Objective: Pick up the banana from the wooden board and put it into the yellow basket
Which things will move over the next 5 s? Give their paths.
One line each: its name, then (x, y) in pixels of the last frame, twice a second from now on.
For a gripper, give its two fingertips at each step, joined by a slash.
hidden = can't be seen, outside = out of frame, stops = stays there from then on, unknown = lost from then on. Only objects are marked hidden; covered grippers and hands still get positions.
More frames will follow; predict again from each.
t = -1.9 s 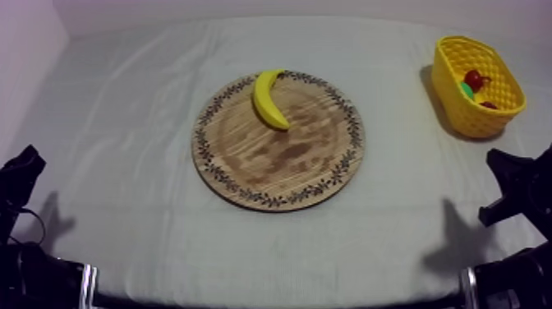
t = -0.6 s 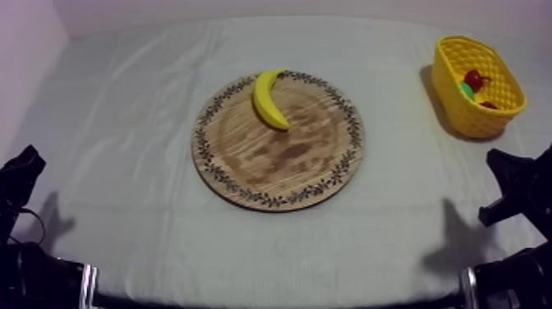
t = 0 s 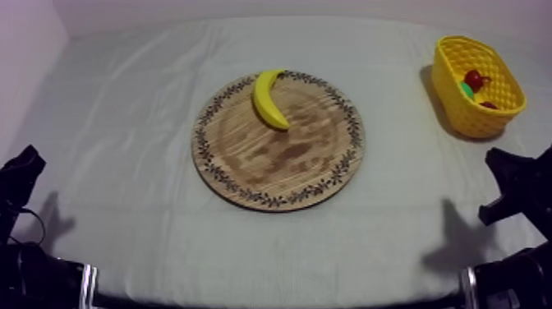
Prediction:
robot's right gripper: (496, 163)/(498, 162) (515, 117)/(517, 117) outside outside (363, 17)/(364, 17) (313, 35)/(314, 35) (294, 30)/(296, 29) (265, 53)/(322, 44) (258, 71)/(311, 59) (253, 93)/(302, 78) (253, 103)/(299, 88)

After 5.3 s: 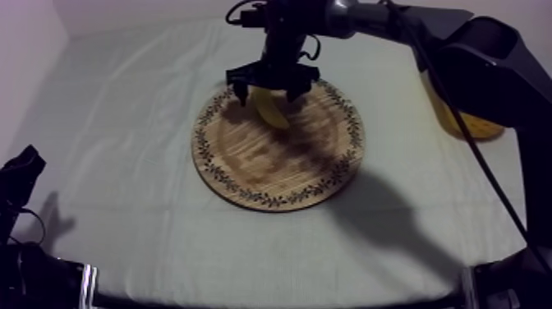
yellow banana: (268, 100) (270, 101) (290, 78) (358, 36) (453, 30) (482, 61) (479, 97) stops
green toy fruit: hidden hidden hidden (465, 92) (465, 92) (463, 88) (461, 82) (459, 78) (457, 74) stops
robot's right gripper: (253, 106)/(298, 90) (263, 108)/(285, 99) (275, 86)/(295, 79) (348, 32)/(371, 30) (462, 14)/(483, 19) (486, 57)/(506, 63) (471, 68)/(511, 80) (503, 57)/(523, 64) outside outside (550, 129)/(550, 129)

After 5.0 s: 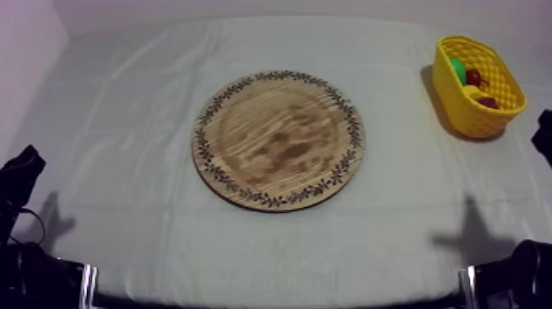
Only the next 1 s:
robot's right gripper: (550, 129)/(550, 129) (519, 161)/(520, 161) (513, 160)/(513, 160)

